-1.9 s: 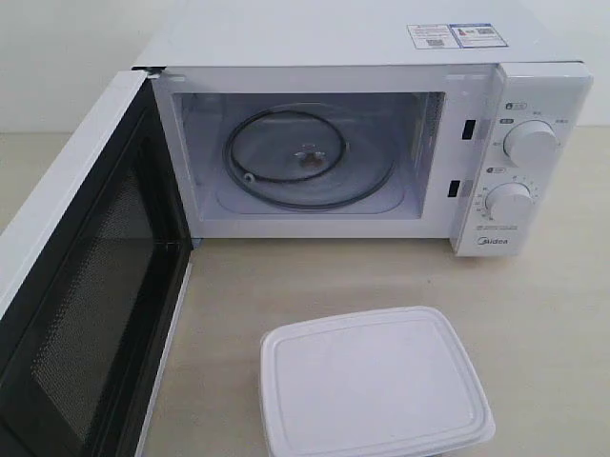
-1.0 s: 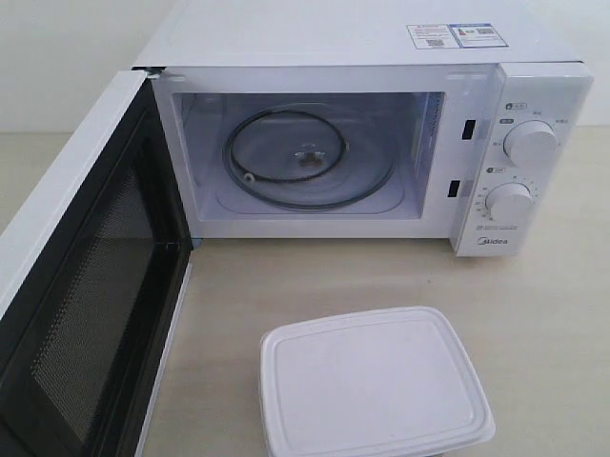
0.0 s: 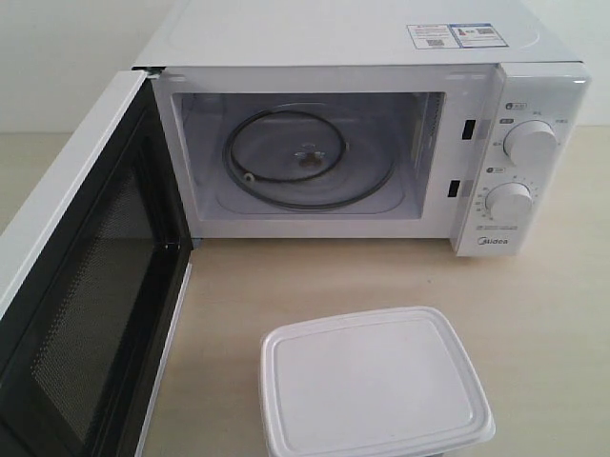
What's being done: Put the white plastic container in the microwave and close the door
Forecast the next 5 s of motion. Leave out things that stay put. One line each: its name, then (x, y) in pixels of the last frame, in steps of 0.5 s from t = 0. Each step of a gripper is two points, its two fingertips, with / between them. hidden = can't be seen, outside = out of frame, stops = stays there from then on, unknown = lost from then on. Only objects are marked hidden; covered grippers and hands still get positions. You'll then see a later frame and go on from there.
white plastic container: (374, 388) (374, 388) (374, 388) (374, 388) (374, 388) (374, 388) (374, 388) (374, 388) (374, 388) (374, 388) (355, 362)
robot's right gripper: outside outside outside outside outside (551, 187)/(551, 187) (454, 246)/(454, 246) (415, 342)/(415, 342) (411, 432)/(411, 432) outside (428, 423)/(428, 423)

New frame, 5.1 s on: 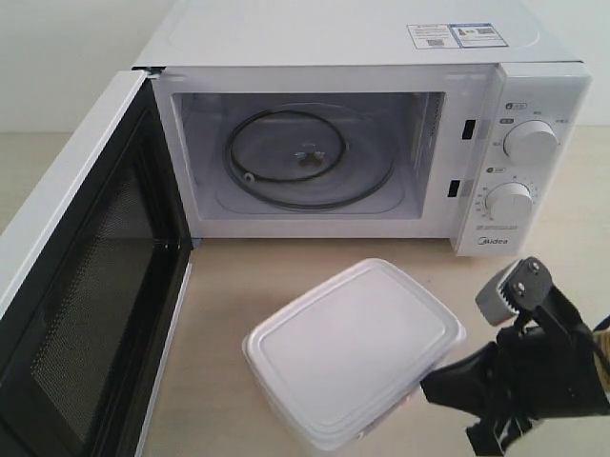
white plastic container: (352, 357) (332, 337) (329, 337) (323, 334) (318, 332) (313, 333) (307, 333) (303, 333) (300, 333) (301, 336) (291, 313)
robot's right gripper: (425, 393)/(425, 392) (419, 307)/(419, 307) (427, 309)/(427, 309) (428, 295)/(428, 295) (397, 264)/(397, 264) (394, 280)/(394, 280) (391, 329)/(391, 329) (350, 324)/(369, 344) (351, 325)/(372, 343) (357, 335)/(366, 342) (345, 313)/(350, 317)

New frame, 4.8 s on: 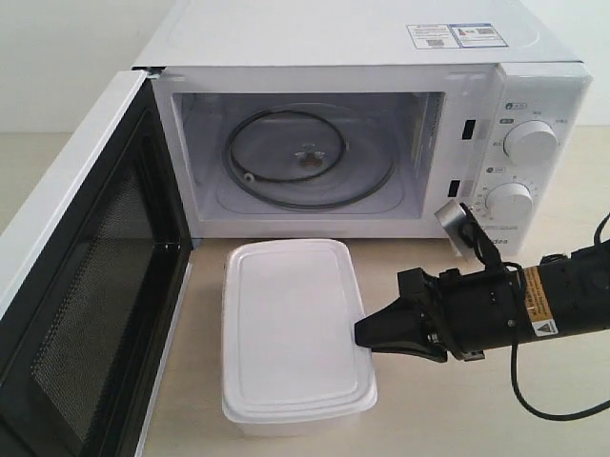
white plastic container: (295, 336) (284, 278) (284, 233) (304, 183) (307, 143) (307, 149) (313, 141) (310, 142) (313, 150) (315, 155) (315, 155)
robot's right gripper: (355, 335)/(361, 339) (344, 277)/(348, 281) (309, 256)/(314, 263) (333, 206)/(338, 214) (315, 157)/(319, 166) (314, 167)/(318, 175) (315, 152)/(319, 161) (309, 153)/(313, 162) (306, 149)/(315, 168) (294, 146)/(315, 189) (243, 168)/(290, 191)

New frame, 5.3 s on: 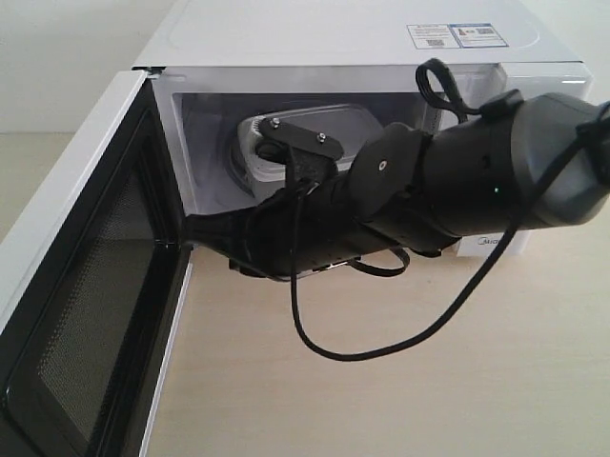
robot's right gripper: (231, 256)/(240, 258) (270, 242)/(270, 242) (285, 222)/(285, 222) (297, 201)/(297, 201) (296, 178)/(296, 178) (294, 199)/(294, 199) (359, 222)/(359, 222) (387, 194)/(387, 194) (398, 186)/(398, 186) (430, 183)/(430, 183) (430, 184)/(430, 184)

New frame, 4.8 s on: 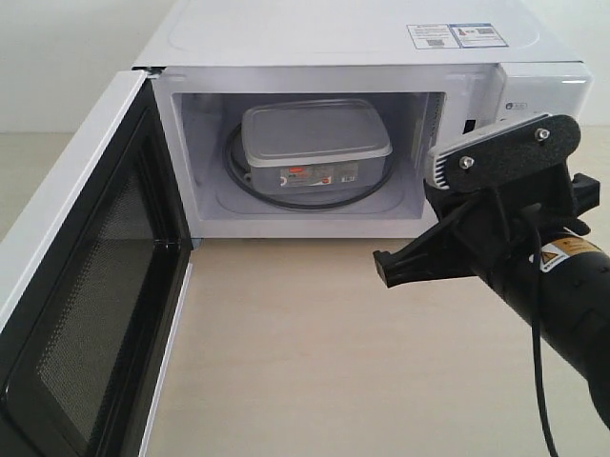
microwave door: (92, 286) (92, 286) (92, 286) (92, 286) (92, 286) (92, 286) (92, 286) (92, 286) (112, 290) (151, 293) (225, 283)
robot's left gripper: outside outside outside outside outside outside outside outside (29, 265)/(32, 265) (94, 256)/(97, 257) (177, 239)/(180, 240)
robot's right gripper: (430, 184)/(430, 184) (429, 184)/(430, 184) (443, 173)/(443, 173) (570, 96)/(571, 96) outside outside outside outside outside outside outside

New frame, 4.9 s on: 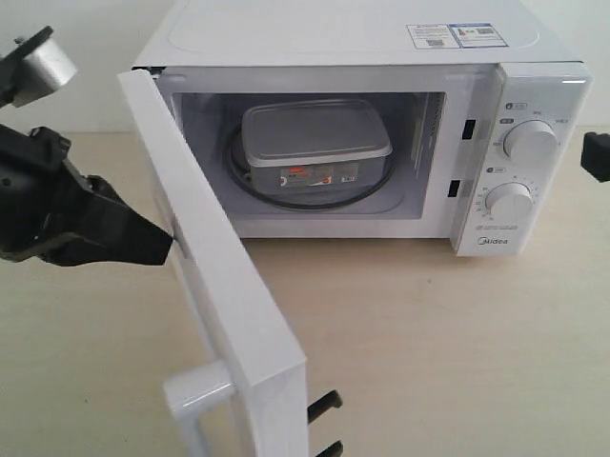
microwave door: (214, 288) (268, 263) (308, 233) (323, 205) (325, 185) (324, 171) stops
robot's left gripper: (164, 250)/(168, 251) (204, 207)/(208, 207) (223, 170)/(226, 170) (230, 151)/(234, 151) (228, 143)/(232, 144) (223, 126)/(226, 126) (224, 126)/(227, 126) (225, 125)/(228, 125) (225, 125)/(228, 125) (228, 132)/(232, 132) (73, 128)/(77, 129)
robot's right gripper: outside (580, 76)/(581, 76) (531, 55)/(531, 55) (501, 108)/(501, 108) (469, 198)/(470, 198) (483, 215)/(483, 214) (439, 179)/(440, 179) (363, 191)/(364, 191) (409, 174)/(410, 174) (437, 134)/(437, 134) (431, 117)/(431, 117)

